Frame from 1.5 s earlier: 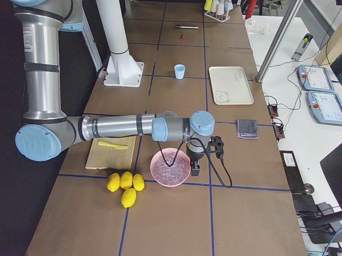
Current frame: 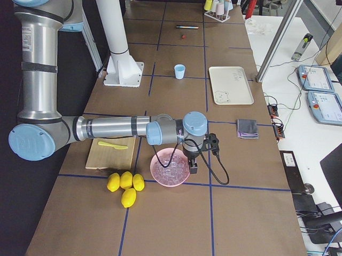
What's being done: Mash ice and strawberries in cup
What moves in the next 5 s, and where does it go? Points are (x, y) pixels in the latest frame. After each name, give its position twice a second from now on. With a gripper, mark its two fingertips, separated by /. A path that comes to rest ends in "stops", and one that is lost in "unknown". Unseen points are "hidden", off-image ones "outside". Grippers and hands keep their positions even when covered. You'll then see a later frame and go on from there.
robot's right gripper: (188, 152)/(191, 170) (175, 152)/(182, 167) (168, 159)/(179, 171) (164, 160)/(175, 170) (161, 164)/(173, 174) (161, 169)/(174, 178) (162, 169)/(174, 178) (161, 170)/(173, 178) (162, 169)/(173, 177) (165, 170)/(172, 175) (166, 170)/(171, 173)

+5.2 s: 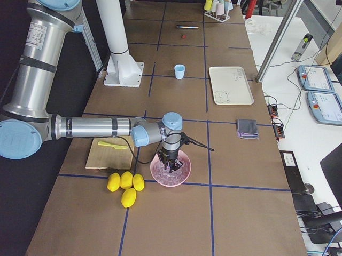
clear ice cube: (170, 170) (173, 162) (176, 140) (179, 109) (182, 79) (181, 71) (181, 67) hidden hidden hidden hidden
robot's right gripper: (166, 168)/(171, 171) (171, 164)/(175, 167) (177, 138)/(180, 142) (183, 103)/(185, 107) (181, 74)/(181, 78) (181, 66)/(181, 70) (182, 63)/(182, 67) (181, 61)/(181, 69) (186, 67)/(186, 76) (185, 94)/(185, 105) (177, 125)/(176, 139)

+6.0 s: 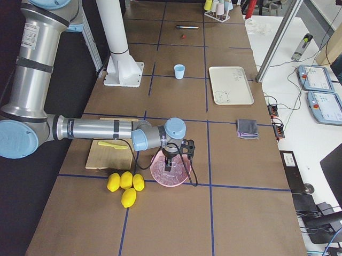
clear ice cube: (167, 170) (167, 170) (167, 170) (167, 170) (171, 144) (174, 116) (177, 88) (178, 79) (177, 72) (177, 68) hidden
robot's right gripper: (169, 152)/(167, 167) (168, 155)/(167, 170) (167, 154)/(166, 168) (166, 159)/(165, 167) (167, 158)/(167, 162) (172, 134)/(172, 138) (180, 86)/(179, 90) (180, 63)/(179, 66) (180, 64)/(179, 66) (180, 63)/(177, 70) (188, 65)/(183, 76)

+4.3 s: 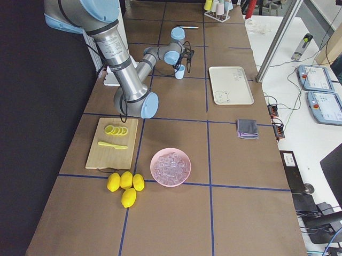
clear ice cube: (173, 171) (173, 171) (173, 171) (173, 171) (173, 171) (173, 171) (173, 171) (173, 170) (178, 151) (179, 118) (180, 85)
robot's right gripper: (179, 64)/(177, 69) (185, 61)/(180, 71) (187, 84)/(183, 96) (176, 126)/(176, 141) (172, 152)/(171, 169) (174, 156)/(172, 172) (173, 157)/(171, 173) (172, 162)/(172, 167) (178, 146)/(178, 150) (184, 102)/(183, 106) (183, 67)/(182, 69)

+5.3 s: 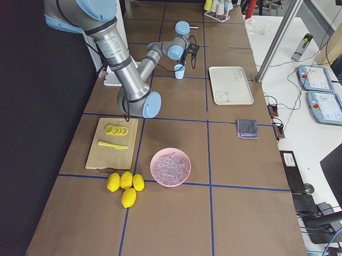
robot's left gripper: outside outside outside/(195, 1) (193, 15)/(192, 18) (187, 27)/(187, 31) (183, 33)/(183, 38) (182, 34)/(182, 38) (183, 36)/(183, 38) (188, 42)/(188, 43) (183, 57)/(182, 58) (181, 62)/(181, 63)
robot's right gripper: (183, 62)/(182, 64) (182, 62)/(180, 66) (184, 59)/(180, 66) (192, 65)/(187, 77) (192, 76)/(188, 89) (192, 78)/(188, 91) (192, 78)/(188, 90) (192, 77)/(188, 90) (192, 80)/(187, 93) (190, 90)/(188, 103) (190, 91)/(188, 105)

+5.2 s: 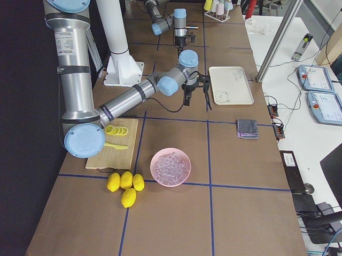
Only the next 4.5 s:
robot's left gripper: (181, 62)/(180, 64) (181, 61)/(180, 64) (189, 51)/(189, 54) (196, 33)/(194, 37) (196, 20)/(194, 25) (195, 21)/(194, 26) (195, 23)/(193, 28) (194, 24)/(193, 28) stops

